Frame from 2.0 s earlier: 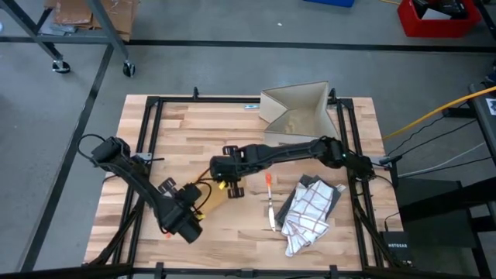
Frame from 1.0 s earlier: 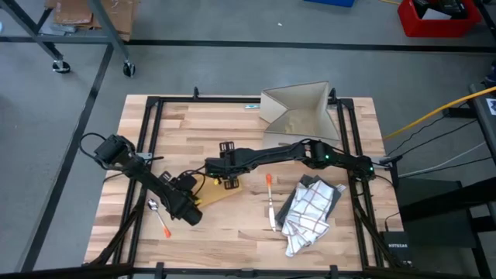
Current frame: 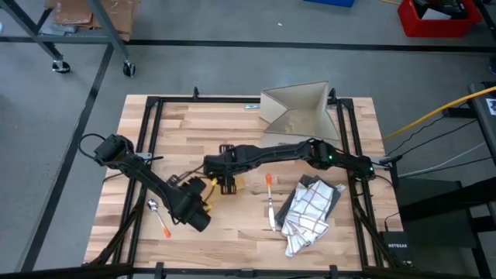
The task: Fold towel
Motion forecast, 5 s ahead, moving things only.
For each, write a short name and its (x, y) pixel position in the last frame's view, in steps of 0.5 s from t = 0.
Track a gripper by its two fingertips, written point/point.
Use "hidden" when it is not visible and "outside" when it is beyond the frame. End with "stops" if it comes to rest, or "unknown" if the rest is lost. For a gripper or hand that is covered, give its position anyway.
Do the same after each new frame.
yellow towel: (215, 191) (214, 189) (214, 187) (215, 187) (215, 187) (215, 187) (216, 187) (217, 187) (221, 187) (225, 191) (230, 200)
robot's left gripper: (188, 188)/(192, 191) (199, 194)/(202, 198) (200, 196)/(204, 199) (201, 195)/(204, 199) (193, 193)/(196, 196) (194, 197)/(198, 200) (197, 199)/(200, 202) (208, 200)/(208, 200) (205, 185)/(205, 185) (197, 185)/(197, 185) (211, 214)/(212, 214)
robot's right gripper: (221, 177)/(221, 165) (223, 187)/(223, 175) (225, 187)/(224, 176) (227, 180)/(227, 169) (233, 172)/(232, 160) (236, 172)/(236, 161) (238, 172)/(238, 162) (239, 171)/(239, 159) (251, 196)/(250, 184) (262, 208)/(258, 195) (261, 198)/(260, 184)

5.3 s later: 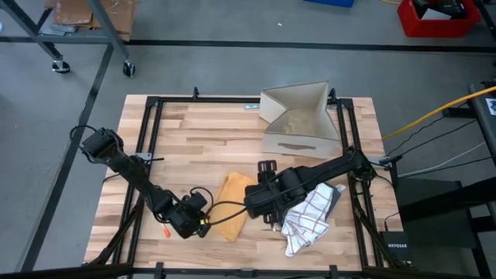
robot's left gripper: (210, 218)/(210, 218) (211, 218)/(211, 218) (215, 222)/(215, 222) (215, 219)/(216, 221) (215, 215)/(219, 221) (209, 213)/(213, 220) (207, 213)/(212, 219) (203, 207)/(207, 213) (203, 205)/(208, 211) (207, 208)/(212, 213) (212, 212)/(215, 216)
robot's right gripper: (262, 197)/(261, 183) (278, 171)/(280, 155) (305, 159)/(312, 146) (289, 196)/(293, 184) (267, 199)/(274, 191) (250, 209)/(258, 204) (250, 207)/(259, 205) (247, 203)/(255, 202) (245, 202)/(253, 202) (241, 202)/(249, 202) (240, 196)/(248, 196)

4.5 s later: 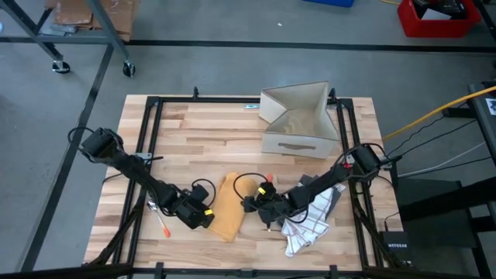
yellow towel: (232, 206) (232, 205) (230, 210) (229, 215) (238, 216) (250, 215) (275, 214) (293, 216) (299, 214) (303, 212) (306, 210)
robot's left gripper: (207, 208)/(212, 213) (212, 212)/(215, 216) (216, 214)/(216, 215) (226, 220)/(226, 220) (224, 223)/(224, 224) (238, 215)/(238, 215) (256, 213)/(256, 213) (274, 211)/(274, 211) (279, 214)/(279, 214) (285, 207)/(285, 208) (285, 205)/(285, 211)
robot's right gripper: (241, 202)/(249, 202) (240, 196)/(248, 196) (239, 203)/(240, 202) (229, 210)/(229, 210) (243, 209)/(243, 209) (269, 206)/(269, 205) (292, 208)/(293, 208) (311, 220)/(312, 220) (325, 213)/(326, 213) (328, 208)/(329, 208) (324, 211)/(330, 210)

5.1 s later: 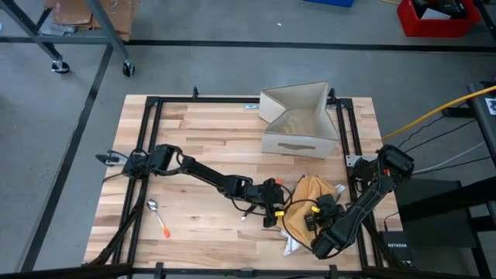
yellow towel: (307, 209) (307, 209) (308, 209) (308, 209) (307, 209) (306, 209) (307, 208) (303, 209) (282, 213) (261, 218) (248, 220)
white checked towel: (308, 216) (308, 216) (308, 216) (308, 216) (308, 217) (308, 217) (309, 217) (305, 218) (284, 222) (262, 226) (250, 228)
knife with orange handle: (261, 200) (261, 200) (261, 200) (261, 200) (261, 200) (261, 200) (261, 200) (261, 199) (258, 194) (254, 190) (253, 187)
robot's left gripper: (286, 205)/(286, 212) (291, 198)/(291, 207) (293, 213)/(292, 221) (300, 218)/(298, 226) (294, 218)/(293, 226) (282, 215)/(283, 223) (287, 216)/(287, 224) (280, 229)/(277, 238) (267, 228)/(264, 236) (247, 218)/(245, 227) (237, 225)/(235, 234)
robot's right gripper: (324, 212)/(332, 210) (327, 213)/(336, 210) (322, 207)/(332, 204) (316, 201)/(325, 198) (315, 201)/(324, 197) (310, 207)/(318, 200) (315, 209)/(322, 203) (327, 202)/(335, 197) (314, 212)/(321, 208) (272, 218)/(278, 216) (262, 208)/(268, 203)

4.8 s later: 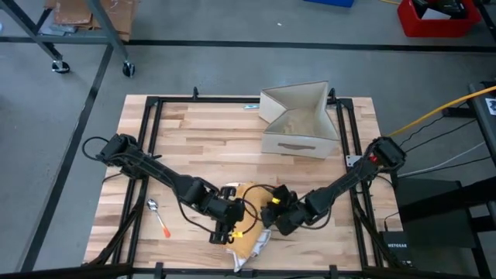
robot's left gripper: (238, 217)/(236, 226) (246, 226)/(245, 236) (252, 232)/(252, 240) (249, 235)/(249, 244) (251, 238)/(250, 247) (240, 231)/(239, 240) (236, 230)/(236, 238) (238, 233)/(239, 241) (230, 226)/(230, 234) (215, 217)/(218, 226) (215, 214)/(219, 223)
robot's right gripper: (261, 209)/(268, 205) (260, 206)/(265, 202) (255, 204)/(261, 199) (253, 203)/(259, 198) (253, 201)/(258, 196) (249, 196)/(255, 191) (249, 197)/(255, 192) (249, 196)/(254, 192) (251, 209)/(255, 203) (257, 225)/(261, 220) (265, 222)/(270, 217)

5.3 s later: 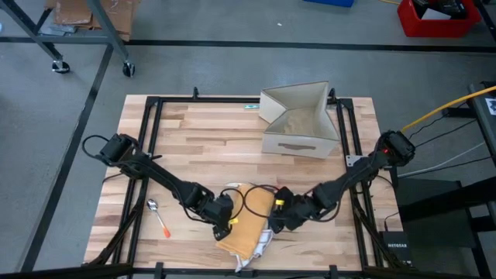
robot's right gripper: (269, 220)/(275, 215) (273, 210)/(280, 208) (274, 208)/(280, 208) (268, 214)/(274, 213) (267, 223)/(273, 222) (266, 232)/(271, 231) (266, 218)/(271, 219) (272, 214)/(278, 216) (269, 213)/(275, 216) (265, 222)/(270, 224) (266, 219)/(272, 221)

